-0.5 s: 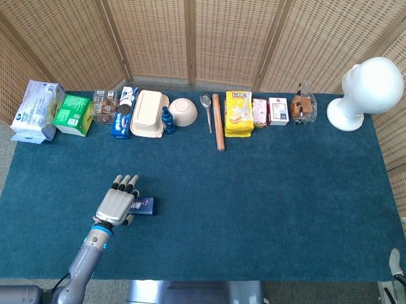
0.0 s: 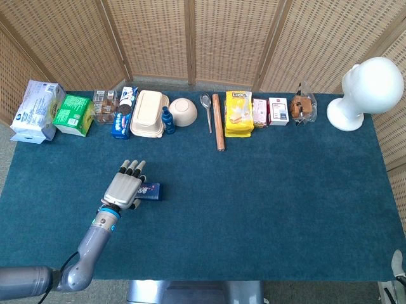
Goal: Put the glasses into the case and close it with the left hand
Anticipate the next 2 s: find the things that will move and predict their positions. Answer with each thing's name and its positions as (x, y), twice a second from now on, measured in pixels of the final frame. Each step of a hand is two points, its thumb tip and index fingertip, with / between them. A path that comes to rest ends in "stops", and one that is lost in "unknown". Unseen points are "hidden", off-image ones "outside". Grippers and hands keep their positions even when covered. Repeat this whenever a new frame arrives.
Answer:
dark blue glasses case: (136, 191) (146, 191) stops
left hand: (139, 200)/(144, 177) (146, 199)/(156, 168) (109, 209)/(110, 173) (59, 230)/(48, 193) (35, 244)/(18, 207)
right hand: (398, 251)/(405, 220) (398, 250)/(405, 220) (367, 234)/(371, 200) (329, 221)/(330, 183) (315, 222)/(311, 186)

